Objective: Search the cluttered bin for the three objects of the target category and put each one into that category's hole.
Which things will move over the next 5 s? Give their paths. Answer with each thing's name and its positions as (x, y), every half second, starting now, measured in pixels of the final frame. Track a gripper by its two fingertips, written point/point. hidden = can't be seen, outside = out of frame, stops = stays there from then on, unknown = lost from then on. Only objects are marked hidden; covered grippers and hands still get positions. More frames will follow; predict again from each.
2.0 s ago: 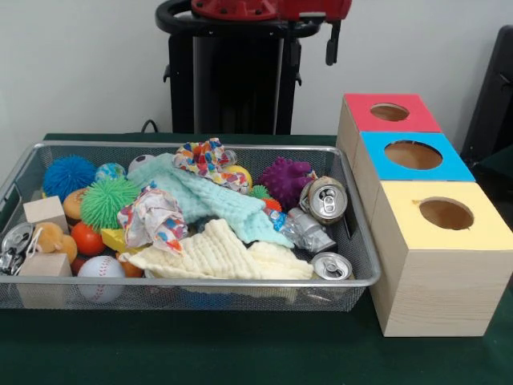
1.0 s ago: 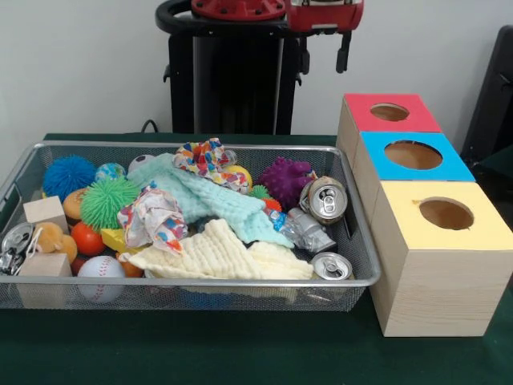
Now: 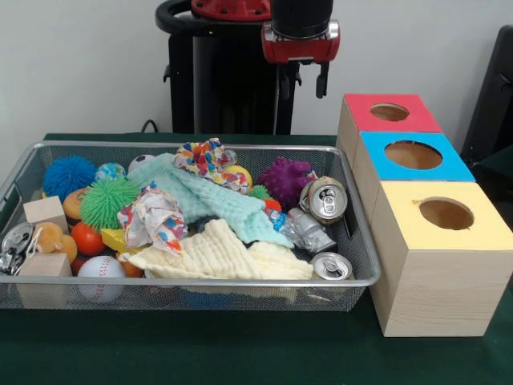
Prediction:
gripper: (313, 95)/(286, 97) (322, 88)/(295, 90) (323, 103)/(295, 105) (319, 116)/(290, 118) (299, 136)/(270, 137) (293, 160)/(263, 161) (302, 178)/(270, 179) (306, 194)/(273, 195) (305, 199)/(273, 201) (300, 215)/(268, 216) (286, 230)/(254, 231)

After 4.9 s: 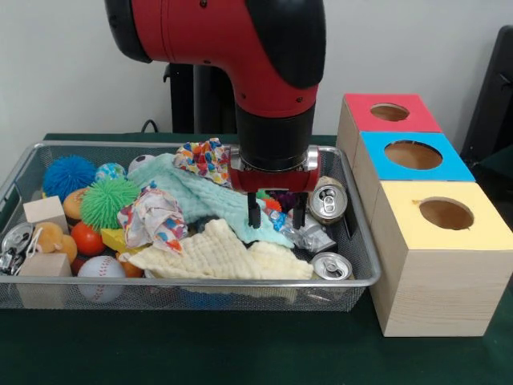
crumpled clear plastic with blue label: (290, 229) (290, 229) (290, 229) (290, 229) (290, 229) (290, 229) (290, 230) (290, 239) stops
gripper: (288, 227)/(256, 227) (277, 246)/(244, 246) (272, 263)/(239, 265) (304, 267)/(272, 274) (348, 215)/(322, 227) (353, 199)/(328, 212) (341, 212)/(315, 226) (328, 219)/(304, 233) (321, 216)/(295, 230) (304, 202)/(278, 217) (298, 209)/(273, 223)

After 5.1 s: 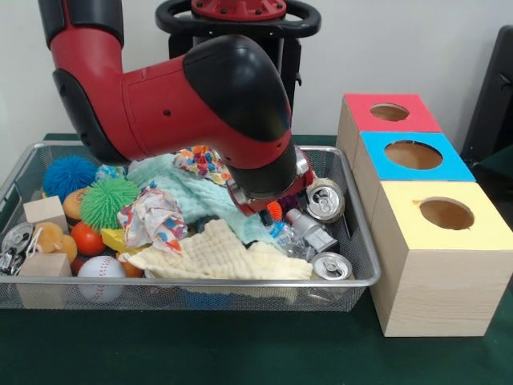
cream cloth: (223, 258) (223, 258) (223, 258) (223, 258) (223, 258) (223, 258) (215, 261) (211, 262) (212, 260) (215, 258) (216, 257)
gripper: (298, 211)/(272, 225) (299, 215)/(273, 229) (301, 216)/(276, 230) (303, 215)/(277, 229) (308, 219)/(282, 233) (312, 244)/(284, 258) (281, 256)/(252, 270) (224, 246)/(194, 258) (246, 240)/(217, 252) (291, 238)/(263, 251) (301, 239)/(274, 253)

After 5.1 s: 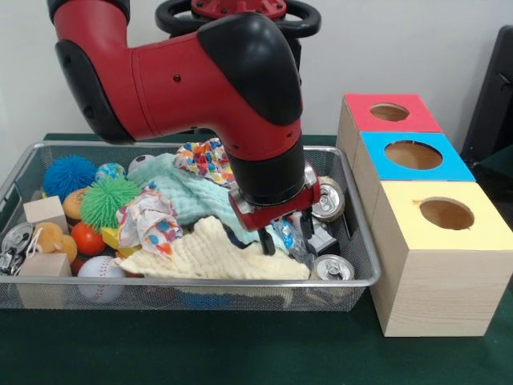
gripper: (301, 240)/(274, 254) (308, 245)/(281, 259) (310, 239)/(284, 253) (305, 234)/(278, 247) (300, 234)/(275, 246) (307, 234)/(282, 247) (310, 239)/(285, 252) (310, 244)/(285, 257) (308, 246)/(284, 258) (294, 248)/(290, 250) (295, 246)/(291, 248)

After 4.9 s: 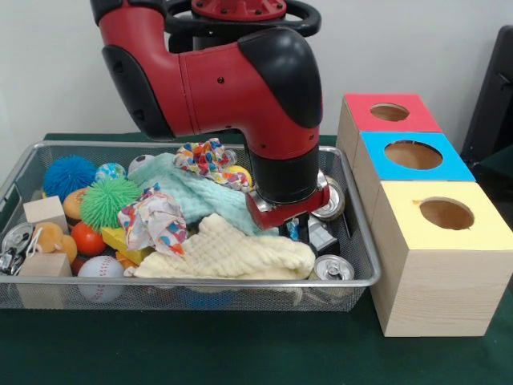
crumpled clear plastic with blue label: (296, 237) (296, 229) (296, 223) (302, 220) (312, 221) (312, 220) (303, 220) (298, 222) (294, 222) stops
gripper: (295, 247)/(291, 249) (295, 239)/(291, 241) (292, 228)/(288, 229) (298, 222)/(294, 224) (314, 215)/(301, 219) (321, 210)/(294, 217) (308, 209)/(280, 215) (291, 211)/(279, 213) (286, 210)/(283, 211) (286, 209)/(284, 209) (286, 206)/(284, 206)

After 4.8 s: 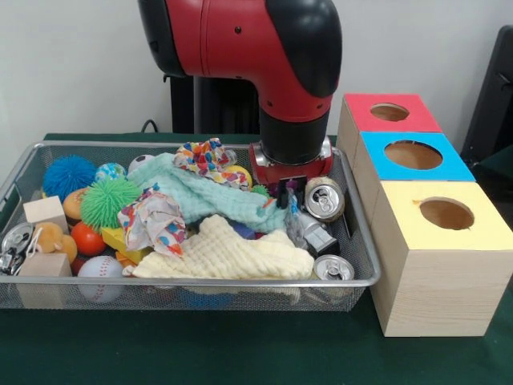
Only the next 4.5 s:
crumpled clear plastic with blue label: (295, 220) (290, 220) (296, 225) (305, 226) (306, 226) (306, 226) (303, 226) (306, 226) stops
gripper: (288, 207)/(285, 207) (290, 202)/(267, 205) (282, 194)/(254, 196) (281, 187)/(252, 189) (305, 192)/(276, 192) (308, 209)/(280, 208) (299, 221)/(271, 220) (312, 222)/(284, 222) (317, 223)/(289, 223) (305, 223)/(299, 223)

